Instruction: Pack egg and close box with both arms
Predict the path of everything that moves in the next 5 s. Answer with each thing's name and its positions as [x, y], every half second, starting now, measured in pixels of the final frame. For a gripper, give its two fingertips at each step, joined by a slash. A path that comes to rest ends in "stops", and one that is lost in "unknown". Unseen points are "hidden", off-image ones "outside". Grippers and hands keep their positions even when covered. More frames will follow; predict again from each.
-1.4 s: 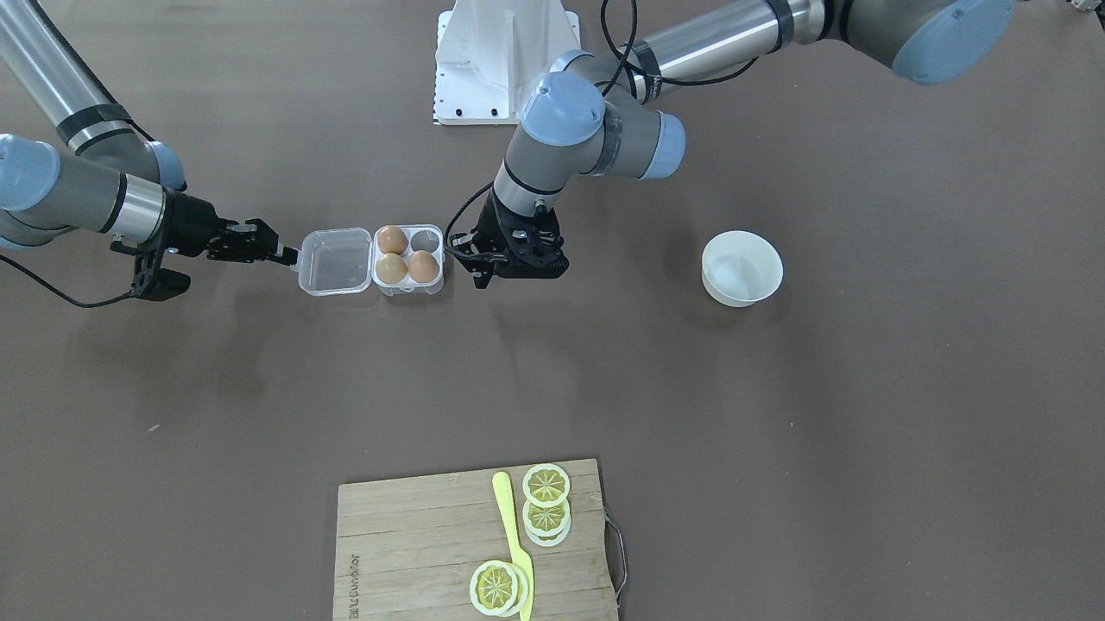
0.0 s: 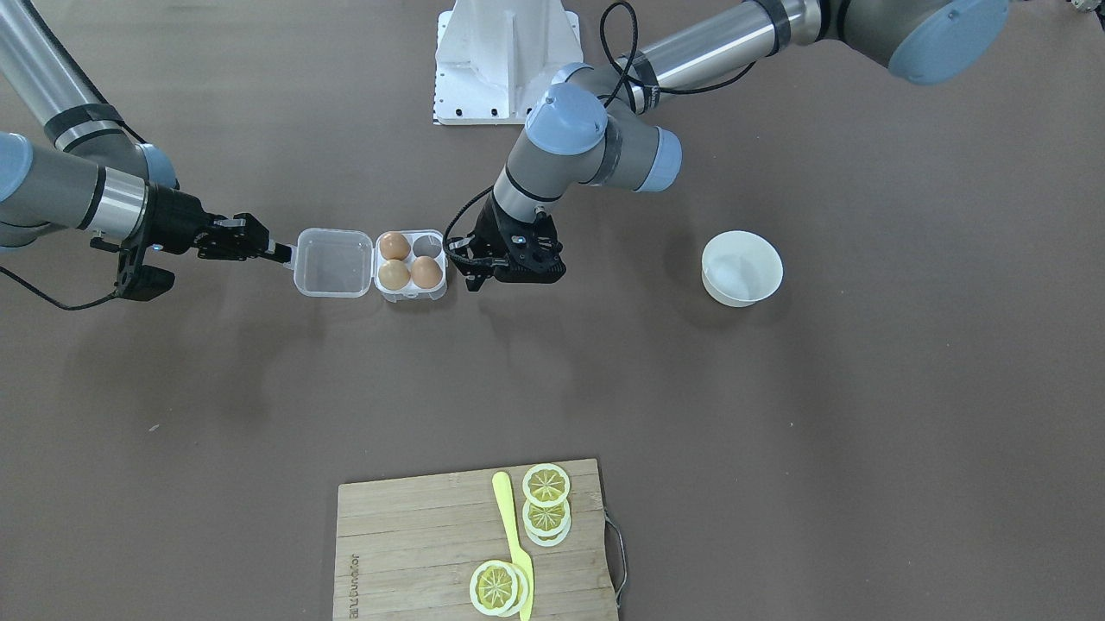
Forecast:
clear plastic egg box with brown eggs: [373, 264] [374, 265] [376, 265] [377, 266] [378, 267] [380, 266] [382, 266] [385, 266] [390, 266] [396, 265] [400, 264]
robot's right gripper: [291, 257]/[291, 258] [292, 256]/[292, 257] [295, 254]/[295, 255] [298, 254]/[298, 254] [301, 254]/[301, 255] [306, 250]/[306, 251] [315, 249]/[314, 250] [327, 248]/[326, 248] [346, 245]/[345, 245] [360, 241]/[359, 242] [370, 238]/[369, 239]

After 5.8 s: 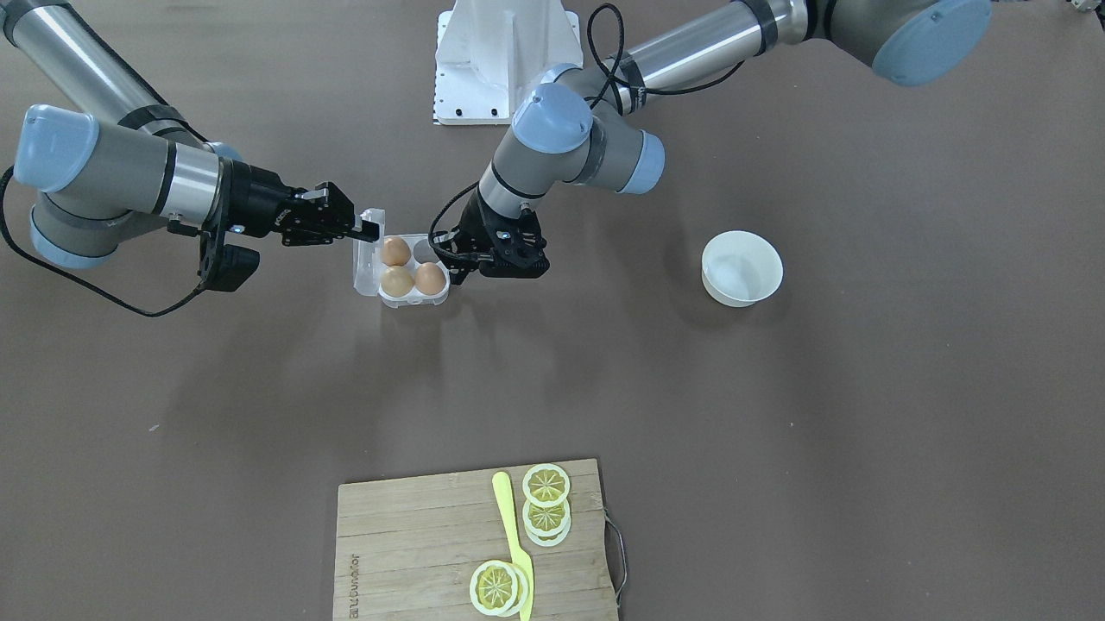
clear plastic egg box with brown eggs: [402, 264] [405, 264] [409, 264] [412, 264] [413, 264] [417, 263] [423, 262] [431, 262] [438, 261] [446, 261] [451, 261]
robot's left gripper: [453, 282]/[453, 282] [457, 284]/[457, 284] [464, 287]/[464, 287] [469, 289]/[469, 289] [473, 295]/[473, 295] [480, 301]/[480, 301] [479, 301]/[479, 301] [479, 300]/[479, 300] [482, 302]/[482, 302] [490, 300]/[490, 300] [496, 298]/[496, 298]
robot's right gripper: [379, 235]/[378, 236] [379, 235]/[378, 235] [380, 233]/[379, 234] [379, 233]/[378, 233] [379, 232]/[379, 232] [384, 230]/[383, 231] [393, 228]/[392, 229] [399, 227]/[398, 228] [408, 226]/[407, 227] [413, 226]/[413, 226] [429, 223]/[426, 225]

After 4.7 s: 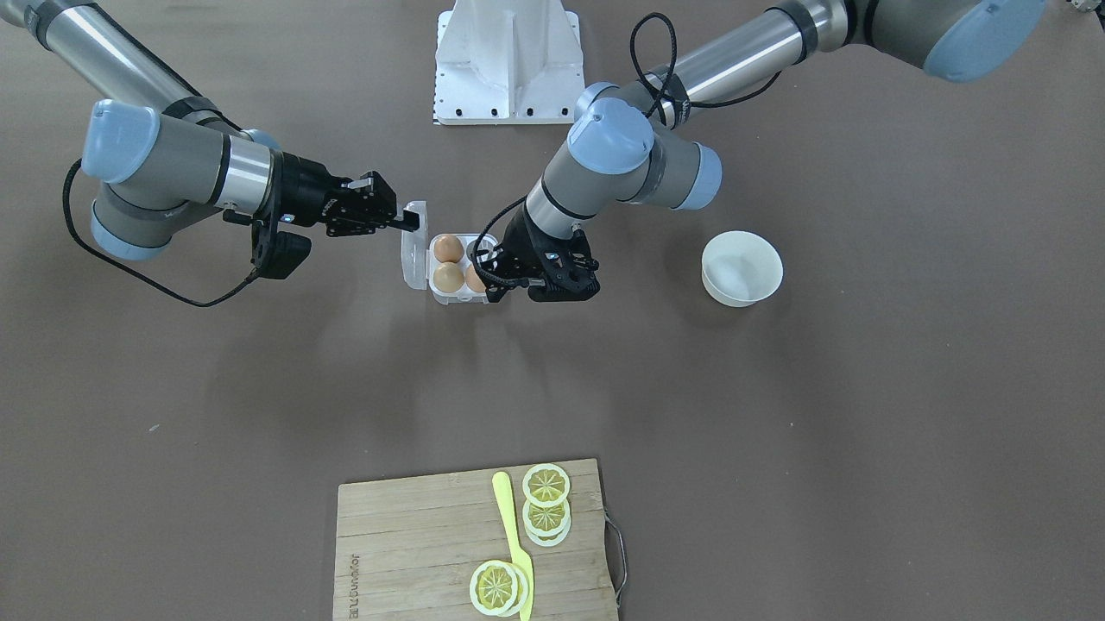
robot's left gripper: [491, 299]/[491, 299] [497, 299]/[497, 299] [502, 301]/[502, 301] [513, 303]/[513, 303] [532, 306]/[532, 306] [548, 309]/[548, 309] [551, 308]/[551, 308] [551, 308]/[551, 308] [546, 302]/[546, 302] [526, 280]/[526, 280] [541, 271]/[541, 271]
robot's right gripper: [420, 225]/[419, 225] [433, 221]/[427, 226] [443, 218]/[432, 227] [454, 217]/[443, 226] [471, 214]/[459, 223] [496, 207]/[484, 217] [539, 190]/[508, 212] [551, 171]/[512, 199] [548, 171]/[509, 200] [533, 185]/[493, 214] [534, 190]/[493, 217]

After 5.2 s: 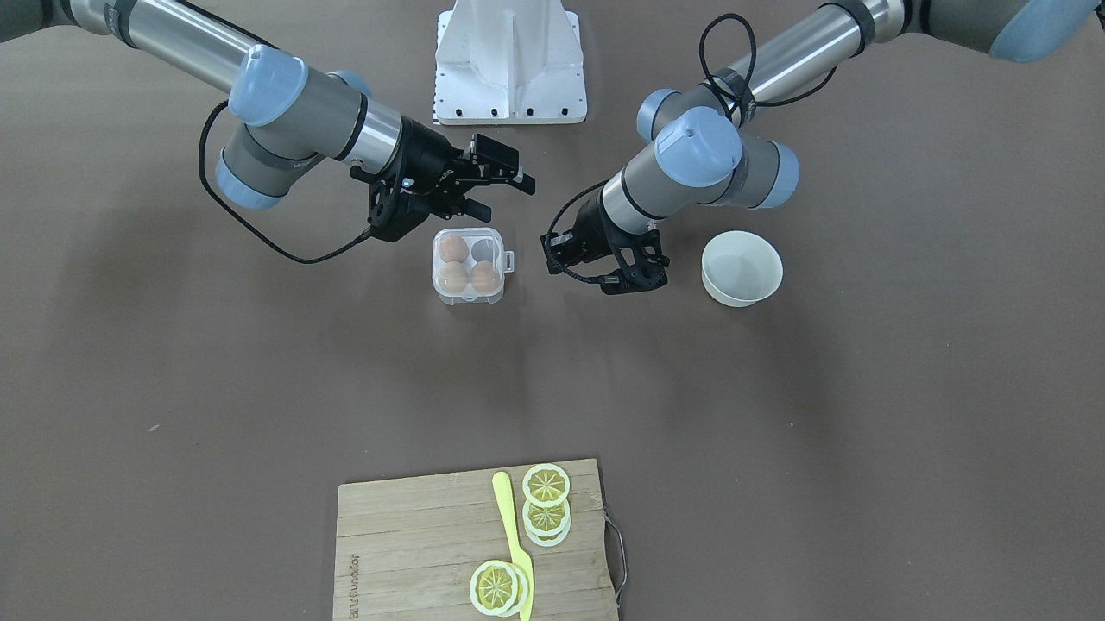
robot's left gripper: [551, 270]/[551, 270] [554, 272]/[554, 272] [556, 274]/[556, 274] [556, 274]/[556, 274] [565, 281]/[565, 281] [650, 304]/[643, 305] [838, 283]/[795, 280] [1048, 287]/[1003, 286] outside outside outside
robot's right gripper: [533, 192]/[492, 218] [503, 207]/[462, 232] [511, 208]/[468, 229] [516, 203]/[474, 225] [514, 210]/[471, 231] [494, 214]/[451, 235] [363, 271]/[319, 293] [172, 327]/[115, 349] [24, 333]/outside outside outside

